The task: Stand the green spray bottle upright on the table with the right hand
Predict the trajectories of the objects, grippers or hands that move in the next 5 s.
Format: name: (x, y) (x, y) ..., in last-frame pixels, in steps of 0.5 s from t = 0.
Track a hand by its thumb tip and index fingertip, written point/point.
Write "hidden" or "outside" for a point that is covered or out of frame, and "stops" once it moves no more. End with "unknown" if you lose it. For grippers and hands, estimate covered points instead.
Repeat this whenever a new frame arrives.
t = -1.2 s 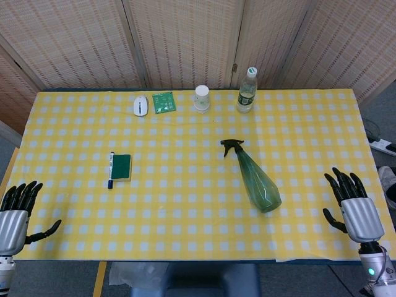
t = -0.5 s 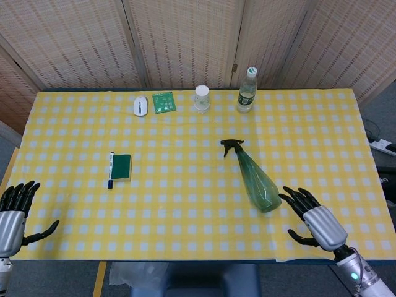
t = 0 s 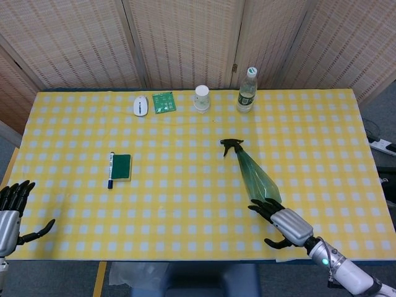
green spray bottle: (256, 178) (267, 146) (267, 152) (267, 153) (267, 153) (267, 152) (265, 151) (254, 147) (238, 146) (244, 160) (244, 166)
left robot hand: (54, 220)/(35, 183) (54, 219)/(33, 183) (56, 219)/(36, 183) (54, 221)/(34, 184) (47, 223)/(26, 184) (40, 223)/(17, 184) (37, 222)/(13, 183) (36, 222)/(12, 184) (40, 222)/(16, 184) stops
right robot hand: (265, 239)/(248, 207) (286, 224)/(274, 191) (292, 203)/(284, 168) (279, 170)/(275, 135) (262, 156)/(257, 124) (249, 160)/(242, 131) (247, 160)/(243, 135) (238, 153)/(237, 130) (230, 150)/(231, 131) (243, 162)/(246, 144) (243, 173)/(245, 151)

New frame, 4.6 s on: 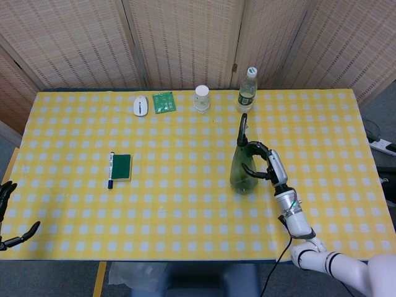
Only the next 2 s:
green spray bottle: (244, 161) (244, 168) (255, 174) (250, 171) (250, 171)
right robot hand: (242, 164)/(245, 145) (243, 175)/(245, 153) (250, 181)/(251, 150) (267, 192)/(272, 155) (303, 209)/(304, 172)

